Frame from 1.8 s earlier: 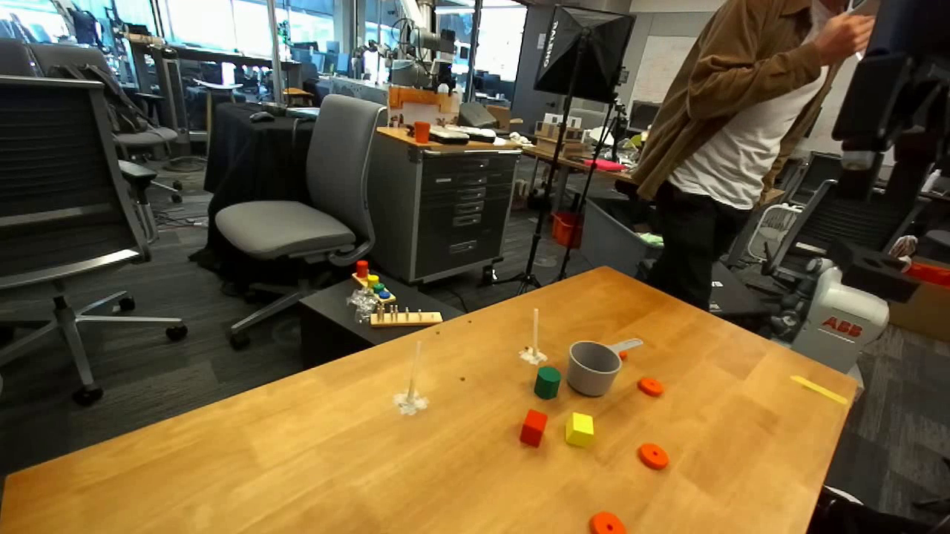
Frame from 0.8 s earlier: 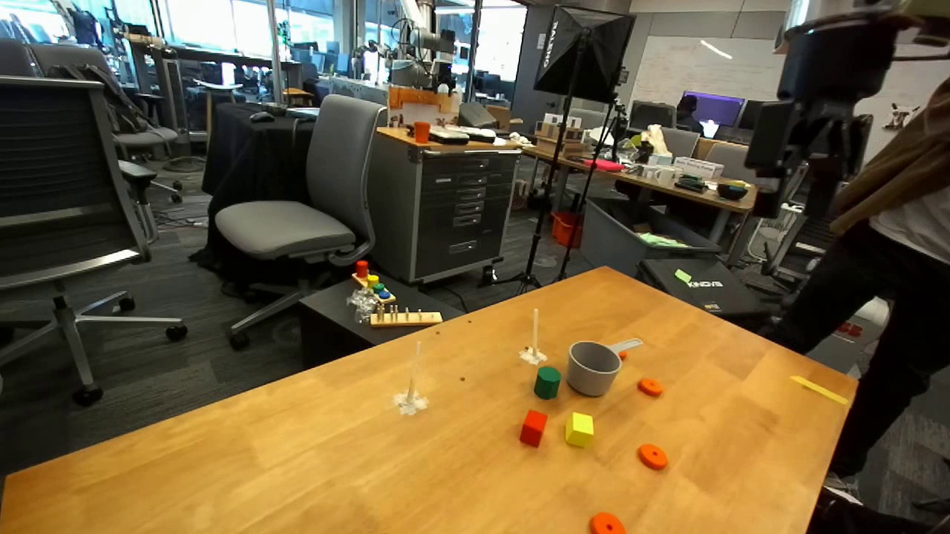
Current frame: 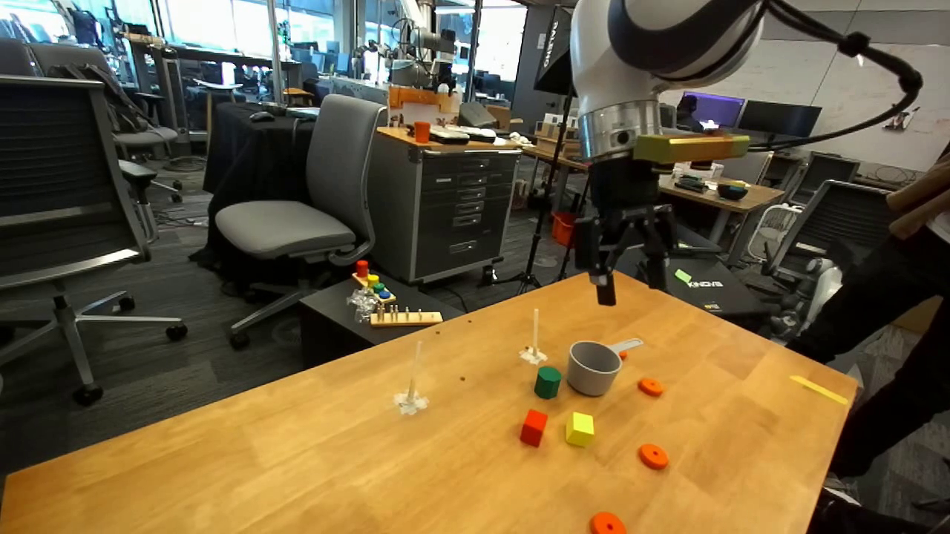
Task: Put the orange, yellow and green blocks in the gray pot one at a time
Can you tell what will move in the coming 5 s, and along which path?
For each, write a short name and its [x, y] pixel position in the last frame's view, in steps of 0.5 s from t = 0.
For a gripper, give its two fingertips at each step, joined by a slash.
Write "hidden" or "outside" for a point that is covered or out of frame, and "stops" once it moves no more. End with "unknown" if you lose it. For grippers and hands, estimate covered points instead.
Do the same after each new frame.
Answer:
gripper: [658, 288]/[611, 304] [643, 312]/[600, 341] [635, 311]/[595, 341] [584, 323]/[545, 349] [567, 368]/[527, 396] [568, 374]/[528, 403] [573, 392]/[536, 424] [587, 402]/[555, 440] [568, 381]/[536, 421] [559, 381]/[526, 419] [560, 383]/[526, 420]

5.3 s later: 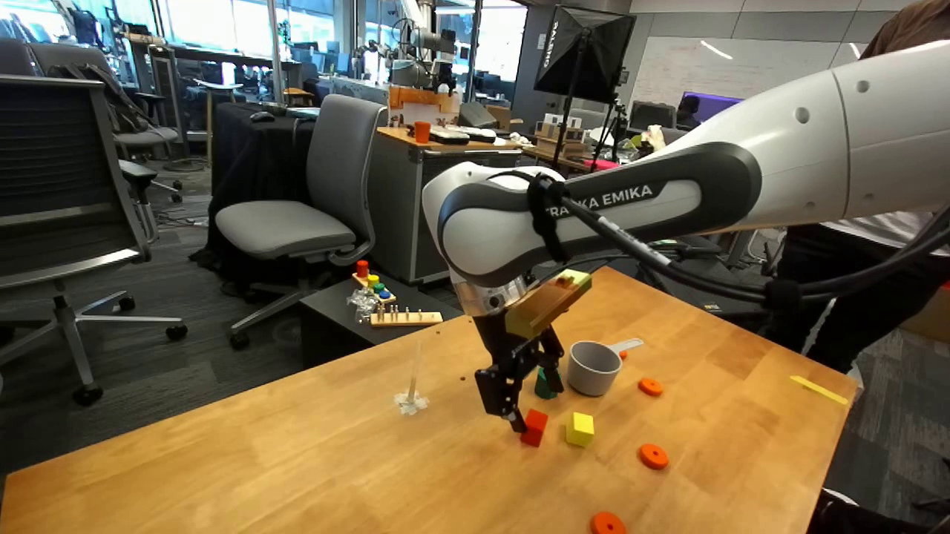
red-orange cube block: [533, 429] [533, 429] [537, 426] [525, 404] [525, 373] [534, 340] [563, 337] [584, 336] [602, 333] [619, 330] [558, 331]
gripper: [558, 391]/[524, 429] [556, 405]/[526, 441] [548, 420]/[535, 436] [539, 409]/[524, 425] [527, 356]/[509, 368] [543, 336]/[523, 344] [571, 337]/[551, 342] [618, 352]/[596, 357] [654, 340]/[631, 343] [635, 333]/[613, 334] [571, 337]/[549, 338]

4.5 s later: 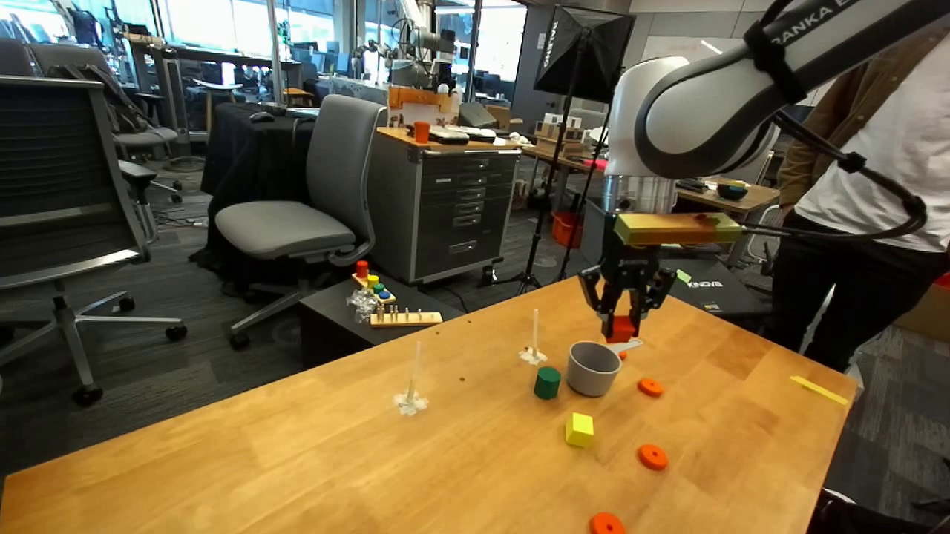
red-orange cube block: [620, 329] [559, 330] [568, 323] [586, 335] [587, 354] [586, 371] stops
gripper: [632, 334]/[609, 335] [569, 336]/[548, 337] [581, 328]/[560, 328] [599, 342]/[577, 340] [598, 354]/[596, 353] [597, 365]/[568, 367] [588, 396]/[532, 414] [614, 396]/[567, 422] [559, 371]/[508, 383] [545, 371]/[492, 379] [547, 385]/[493, 390]

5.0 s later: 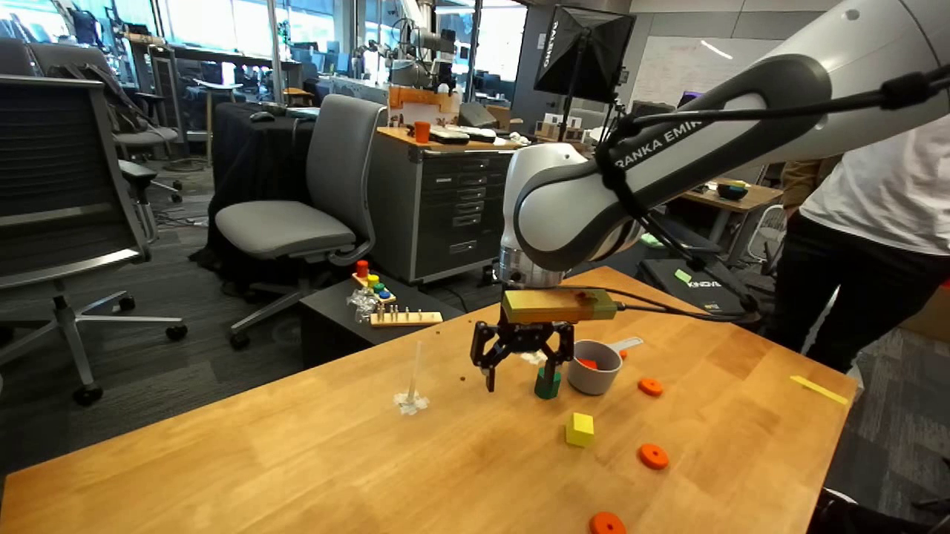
gripper: [547, 385]/[493, 390] [525, 405]/[467, 398] [549, 433]/[487, 416] [616, 420]/[551, 395] [646, 402]/[584, 373] [629, 390]/[570, 364] [625, 402]/[562, 377] [638, 408]/[575, 383] [639, 402]/[577, 380] [621, 407]/[560, 390] [593, 405]/[534, 391]

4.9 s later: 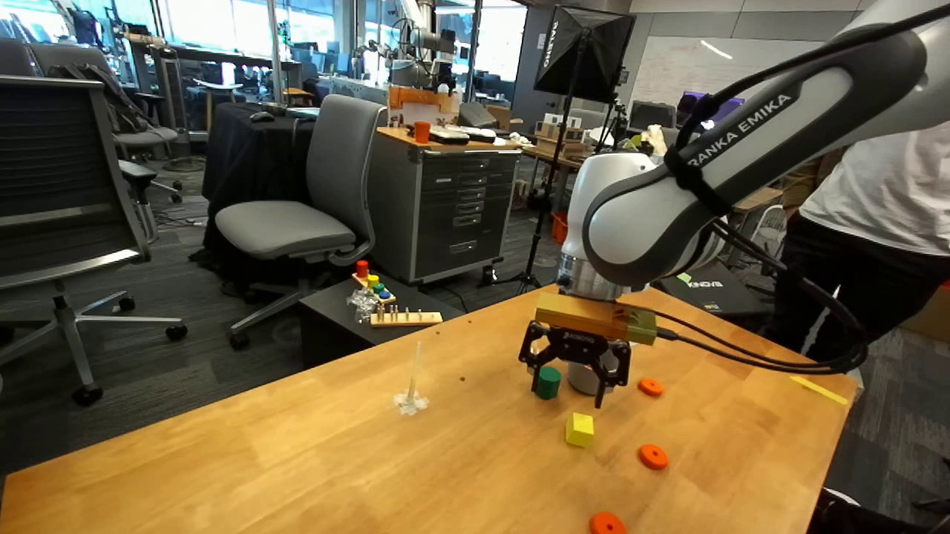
yellow cube block: [579, 430] [581, 428] [584, 426] [586, 424] [586, 424] [582, 423] [578, 416] [572, 381] [576, 342] [599, 334] [603, 342]
gripper: [596, 405]/[538, 390] [583, 421]/[523, 409] [589, 421]/[531, 407] [593, 419]/[535, 404] [598, 423]/[540, 408] [604, 430]/[555, 417] [590, 429]/[570, 423] [582, 394]/[562, 388] [581, 346]/[561, 339] [609, 342]/[590, 335] [630, 343]/[593, 327]

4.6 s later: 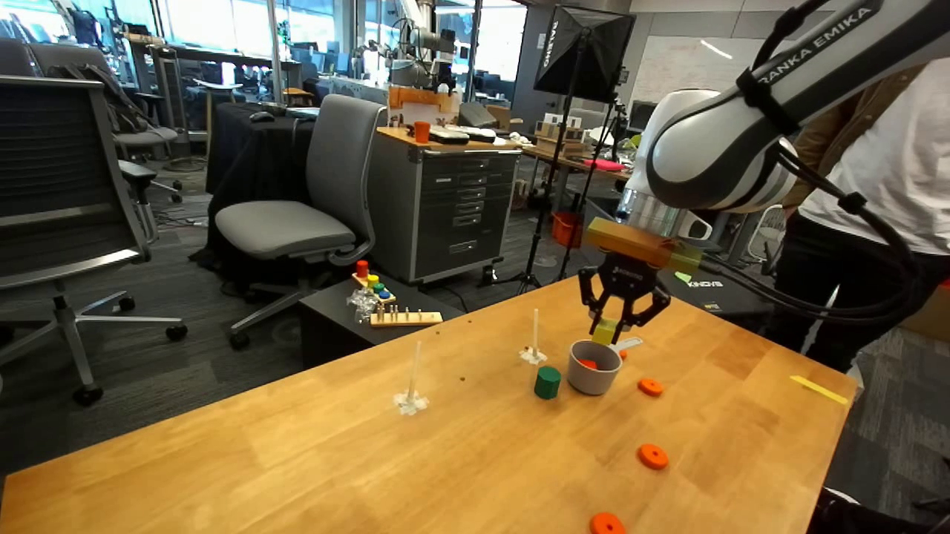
yellow cube block: [604, 332] [603, 345] [602, 358] [601, 369] stops
gripper: [613, 342]/[595, 335] [634, 343]/[590, 325] [625, 348]/[570, 328] [600, 358]/[545, 342] [580, 357]/[527, 343] [567, 362]/[516, 350] [568, 378]/[517, 365] [561, 379]/[524, 369] [548, 376]/[540, 374] [551, 380]/[530, 373] [564, 379]/[515, 364]

